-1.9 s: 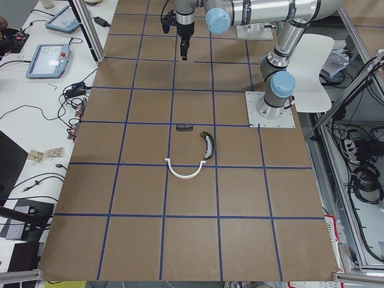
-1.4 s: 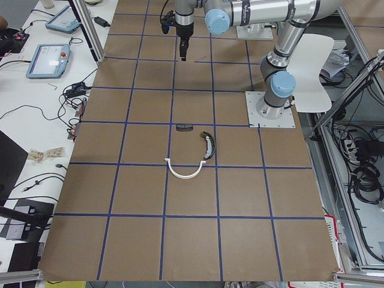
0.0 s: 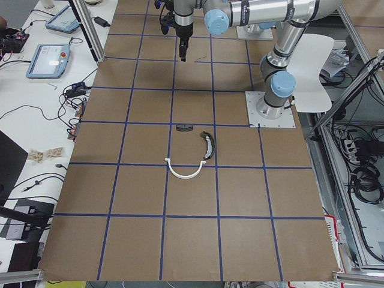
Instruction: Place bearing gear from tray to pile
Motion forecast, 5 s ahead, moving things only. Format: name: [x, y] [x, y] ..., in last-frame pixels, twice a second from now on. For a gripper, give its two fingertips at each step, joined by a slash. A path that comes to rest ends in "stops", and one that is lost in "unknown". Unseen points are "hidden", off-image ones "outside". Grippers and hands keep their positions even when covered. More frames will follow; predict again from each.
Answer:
small black bearing gear: hidden hidden hidden [184, 69] [184, 69] [184, 69] [184, 69] [184, 69] [182, 69] [178, 70] [174, 75]
robot's left gripper: [184, 62]/[186, 49] [184, 62]/[186, 49] [183, 63]/[186, 50] [183, 67]/[185, 54] [181, 70]/[184, 58] [181, 68]/[185, 57] [180, 71]/[184, 61] [181, 73]/[185, 65] [183, 73]/[185, 67] [183, 71]/[184, 69] [173, 75]/[173, 73]
robot's right gripper: [176, 29]/[177, 27] [181, 53]/[182, 50] [185, 62]/[185, 59] [176, 57]/[176, 49] [167, 27]/[165, 20] [173, 2]/outside outside outside outside outside outside

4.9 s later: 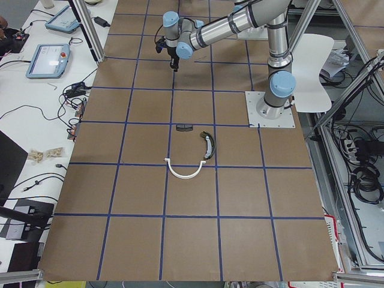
small black bearing gear: [176, 70] [165, 102] [173, 119] [182, 134] [187, 143] stops
robot's left gripper: [176, 72]/[176, 70] [165, 102]/[165, 99] [179, 134]/[178, 130] [187, 143]/[186, 139] [186, 146]/[185, 134] [184, 144]/[183, 129] [178, 135]/[178, 120] [173, 120]/[175, 106] [174, 106]/[176, 93] [177, 84]/[178, 72] [184, 70]/[185, 60]
robot's right gripper: outside outside outside outside [177, 10]/[175, 8] [178, 29]/[177, 27] [186, 53]/[185, 51] [189, 63]/[188, 59] [178, 46]/[179, 38] [175, 9]/[176, 2] outside

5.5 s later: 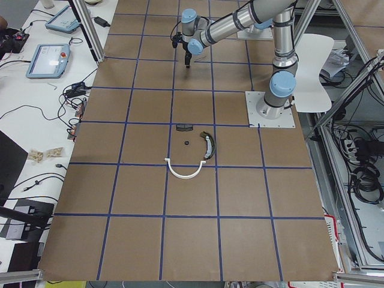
small black bearing gear: [188, 67] [188, 67] [188, 67] [183, 73] [174, 85] [174, 104] [179, 127] [184, 146] [185, 147] stops
robot's left gripper: [188, 68]/[190, 59] [188, 69]/[190, 61] [189, 70]/[190, 65] [187, 69]/[187, 66] [174, 81]/[174, 78] [173, 113]/[172, 109] [181, 139]/[181, 135] [186, 147]/[185, 142] [188, 149]/[187, 144] [188, 151]/[187, 140] [175, 128]/[175, 113]

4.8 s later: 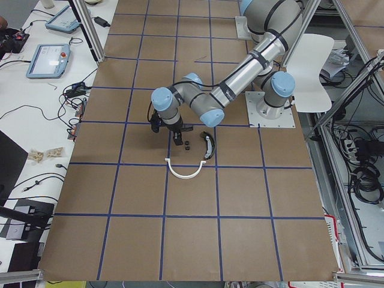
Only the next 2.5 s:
robot's left gripper: [182, 144]/[181, 128] [171, 104]/[173, 90] [174, 71]/[177, 59] [187, 57]/[191, 44] [194, 52]/[197, 40] [196, 55]/[199, 44]

